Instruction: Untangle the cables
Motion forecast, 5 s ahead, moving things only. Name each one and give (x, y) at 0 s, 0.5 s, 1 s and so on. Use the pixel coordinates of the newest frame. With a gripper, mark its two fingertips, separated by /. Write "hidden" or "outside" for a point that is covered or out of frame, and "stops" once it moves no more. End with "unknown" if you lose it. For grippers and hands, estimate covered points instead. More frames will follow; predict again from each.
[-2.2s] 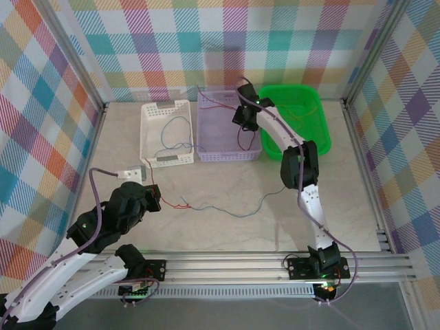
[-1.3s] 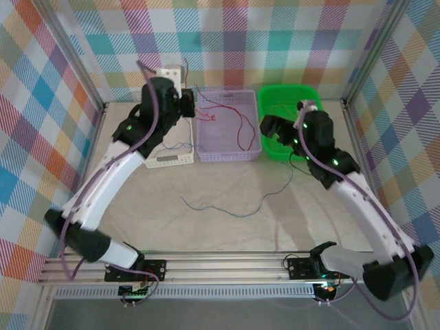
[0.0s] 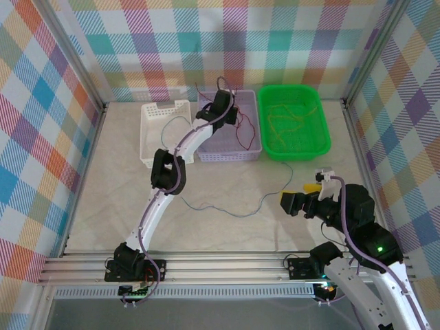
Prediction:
robot's left gripper: (229, 112)/(229, 112) (222, 119)/(242, 123) (214, 106)/(235, 105) (200, 103)/(222, 98) (179, 146)/(201, 137) (180, 152)/(196, 147) (185, 147)/(196, 144) (189, 146)/(192, 145) (189, 145)/(189, 145) (180, 145)/(180, 145) (178, 142)/(192, 138)
robot's right gripper: (281, 191)/(302, 186) (280, 193)/(301, 187) (279, 193)/(300, 187) (274, 191)/(295, 188) stops

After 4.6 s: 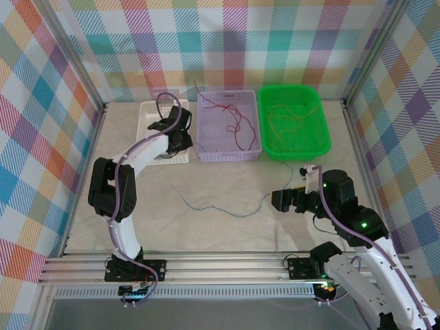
robot's left gripper: (179, 145)/(181, 144) (180, 141)/(193, 138) (185, 141)/(198, 139) (186, 142)/(196, 141) (187, 142)/(194, 141) (187, 143)/(190, 143) (188, 144)/(188, 144) (185, 135)/(185, 135) (157, 121)/(157, 121) (157, 128)/(157, 128) (146, 135)/(163, 130)

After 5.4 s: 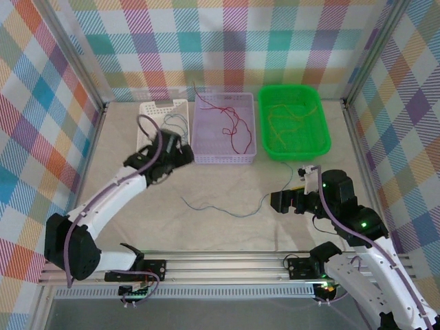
blue cable: (246, 198) (246, 198) (245, 198) (244, 197) (229, 186) (194, 159) (157, 129) (158, 115) (162, 112) (164, 120) (166, 128)
robot's left gripper: (164, 160)/(186, 152) (168, 200)/(192, 193) (175, 202)/(191, 197) (180, 202)/(180, 202) (181, 166)/(181, 166) (163, 106)/(163, 106) (124, 51)/(124, 51) (114, 28)/(114, 28) (103, 5)/(103, 5) (99, 0)/(99, 0) (142, 64)/(142, 64)
robot's right gripper: (270, 195)/(291, 190) (270, 195)/(291, 190) (270, 195)/(290, 190) (270, 195)/(290, 190) (270, 195)/(290, 190) (270, 196)/(290, 191) (268, 197)/(288, 192) (264, 198)/(281, 191) (263, 198)/(280, 191) (261, 200)/(279, 192) (260, 201)/(277, 193)

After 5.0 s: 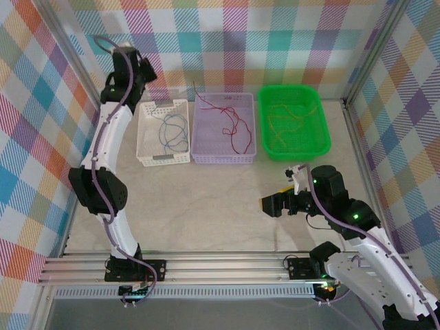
red cable: (229, 121) (229, 121) (229, 121) (229, 121) (229, 121) (233, 127) (236, 134) stops
robot's left gripper: (143, 66)/(143, 66) (160, 107)/(161, 107) (159, 127)/(178, 118) (145, 113)/(168, 101) (138, 151)/(161, 139) (140, 155)/(163, 144) stops
robot's right gripper: (260, 201)/(277, 193) (260, 201)/(278, 193) (261, 198)/(280, 192) (227, 136)/(250, 134) (218, 128)/(231, 128) (236, 147)/(236, 147) (235, 140)/(235, 140) (219, 129)/(234, 127) (220, 130)/(234, 126) (227, 128)/(237, 127) (232, 132)/(232, 132)

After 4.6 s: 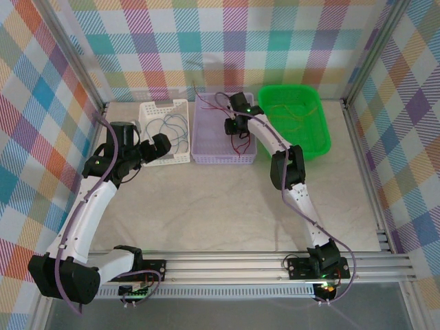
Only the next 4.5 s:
robot's left gripper: (142, 154)/(165, 143) (142, 155)/(165, 144) (142, 155)/(165, 144) (142, 155)/(165, 144) (142, 155)/(165, 144) (140, 159)/(163, 148) (137, 167)/(162, 160) (131, 166)/(157, 161) (123, 170)/(146, 163) (137, 168)/(159, 164)
robot's right gripper: (229, 130)/(236, 129) (232, 133)/(233, 133) (237, 137)/(238, 137) (239, 142)/(240, 142) (229, 131)/(241, 129) (248, 118)/(273, 113) (301, 154)/(326, 158) (297, 161)/(320, 165) (294, 157)/(317, 159) (293, 157)/(317, 159)

